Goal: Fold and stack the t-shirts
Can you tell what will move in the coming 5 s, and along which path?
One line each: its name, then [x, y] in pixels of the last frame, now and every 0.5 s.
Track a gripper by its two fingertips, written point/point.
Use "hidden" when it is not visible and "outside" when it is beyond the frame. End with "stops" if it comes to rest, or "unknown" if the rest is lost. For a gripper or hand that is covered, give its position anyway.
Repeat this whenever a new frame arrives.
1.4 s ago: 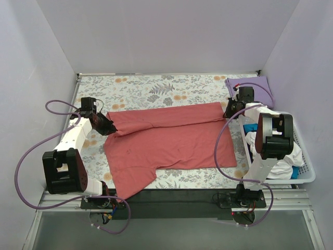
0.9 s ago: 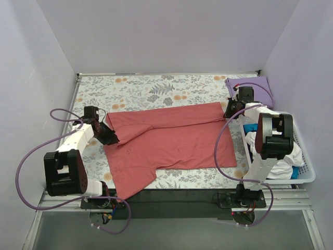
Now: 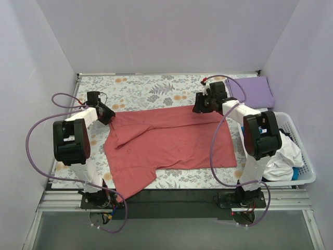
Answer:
robot's left gripper: [111, 120]/[114, 116] [111, 118]/[115, 113] [114, 117]/[127, 107] [119, 141]/[134, 138] [120, 135]/[135, 137] [121, 124]/[134, 127] [116, 109]/[129, 112] [120, 103]/[134, 105] [121, 124]/[131, 116] [129, 125]/[135, 117] [132, 122]/[138, 115]
robot's right gripper: [193, 110]/[199, 110] [204, 109]/[209, 109] [182, 108]/[190, 105] [173, 134]/[180, 129] [173, 135]/[179, 130] [173, 136]/[179, 130] [173, 137]/[179, 132] [167, 135]/[172, 130] [170, 139]/[175, 134] [171, 141]/[176, 136] [171, 141]/[176, 137]

